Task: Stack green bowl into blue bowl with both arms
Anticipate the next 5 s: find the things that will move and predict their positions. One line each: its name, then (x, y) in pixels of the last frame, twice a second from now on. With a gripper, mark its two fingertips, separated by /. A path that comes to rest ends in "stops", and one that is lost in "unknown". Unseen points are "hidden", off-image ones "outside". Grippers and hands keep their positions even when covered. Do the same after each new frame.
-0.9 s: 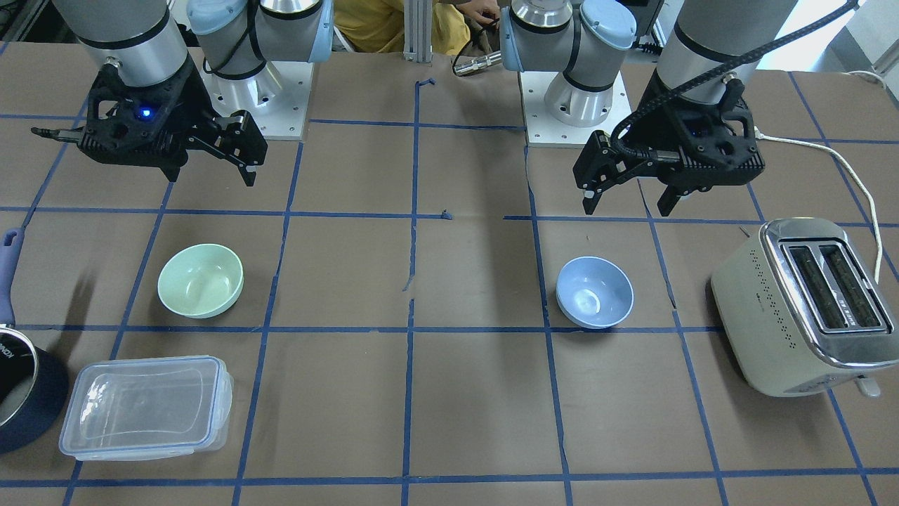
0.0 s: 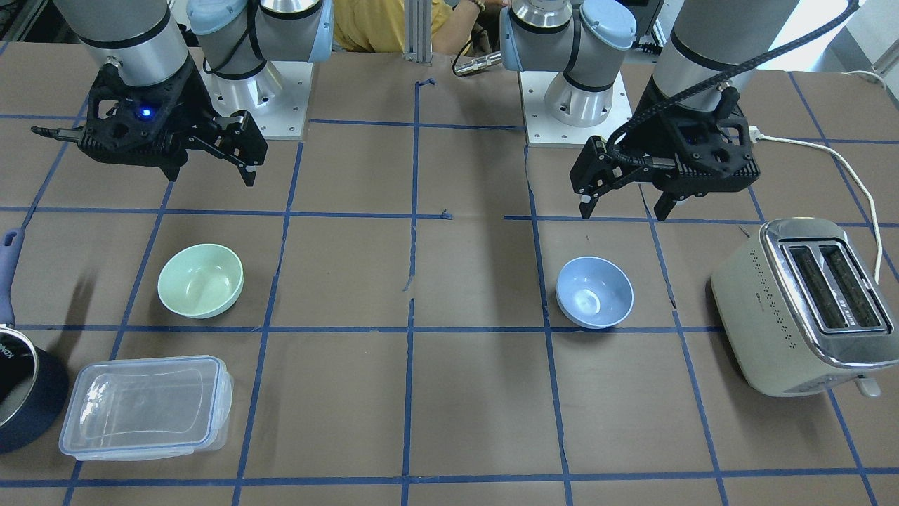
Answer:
blue bowl: (594, 292) (594, 292) (594, 292) (594, 292) (594, 292) (594, 292) (589, 290) (582, 288) (575, 286) (519, 298) (456, 313)
robot's left gripper: (658, 210)/(590, 211) (661, 210)/(592, 211) (658, 210)/(589, 211) (658, 211)/(589, 211) (675, 231)/(612, 233) (681, 259)/(629, 262) (660, 278)/(619, 278) (630, 283)/(619, 283) (615, 284)/(613, 284) (536, 287)/(534, 287) (468, 304)/(466, 304)
robot's right gripper: (250, 181)/(180, 177) (250, 181)/(180, 176) (250, 181)/(181, 176) (250, 180)/(180, 175) (244, 185)/(175, 180) (224, 219)/(159, 210) (227, 277)/(170, 268) (246, 283)/(192, 278) (256, 289)/(205, 284) (247, 286)/(227, 284) (238, 286)/(235, 286)

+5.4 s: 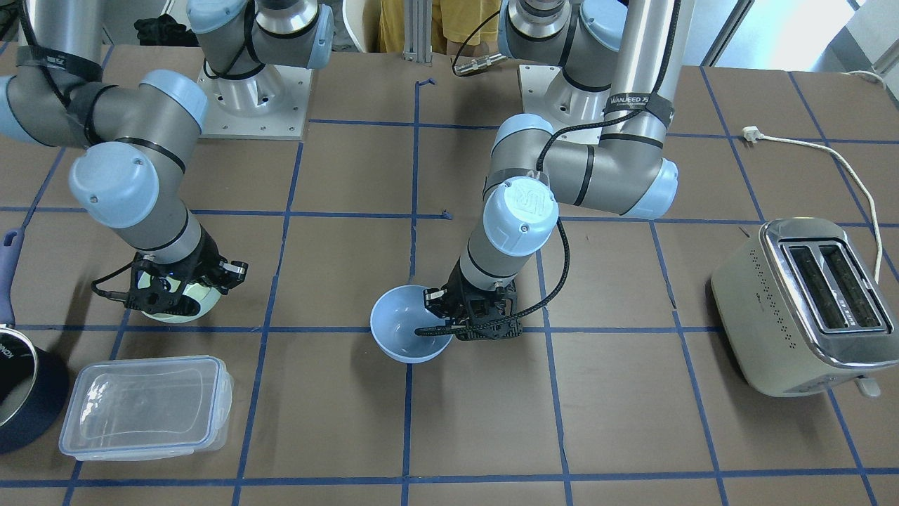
green bowl: (180, 285) (191, 289) (202, 293) (250, 303) (317, 316) (362, 322) (398, 328) stops
robot's left gripper: (453, 316)/(451, 316) (443, 317)/(440, 317) (475, 311)/(444, 314) (560, 278)/(517, 275) (636, 219)/(574, 215) (653, 207)/(581, 203) (659, 209)/(588, 207) (660, 211)/(588, 208) (659, 210)/(588, 207) (658, 207)/(588, 209) (654, 202)/(586, 209)
robot's right gripper: (225, 288)/(222, 287) (205, 285)/(201, 285) (233, 291)/(230, 290) (304, 317)/(301, 316) (380, 335)/(377, 334) (425, 335)/(422, 333) (433, 337)/(427, 334) (442, 356)/(392, 334) (345, 337)/(280, 319) (271, 247)/(199, 238) (263, 205)/(193, 199)

